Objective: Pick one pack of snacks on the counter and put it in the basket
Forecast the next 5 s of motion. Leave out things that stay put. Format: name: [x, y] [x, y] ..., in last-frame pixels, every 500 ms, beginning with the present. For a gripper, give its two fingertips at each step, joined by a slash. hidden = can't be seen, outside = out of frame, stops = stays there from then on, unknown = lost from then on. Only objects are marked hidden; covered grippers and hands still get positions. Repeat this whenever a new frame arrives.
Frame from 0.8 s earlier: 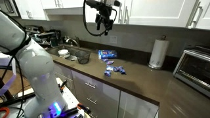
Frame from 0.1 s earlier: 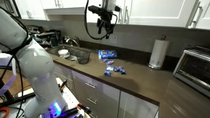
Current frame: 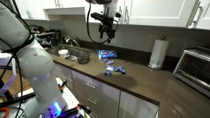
small blue-purple snack pack: [116, 69] [116, 69] [116, 69] [116, 69] [116, 69] [116, 69] [113, 66] [105, 59] [96, 55] [90, 54] [86, 55]
gripper: [108, 43]/[101, 38] [115, 57]/[107, 54] [117, 63]/[110, 60] [117, 65]/[111, 62] [119, 70]/[112, 68] [120, 71]/[116, 70] [116, 68]/[114, 68] [107, 61]/[105, 61] [97, 56]/[96, 56] [91, 54]/[89, 54] [86, 53]/[85, 53]

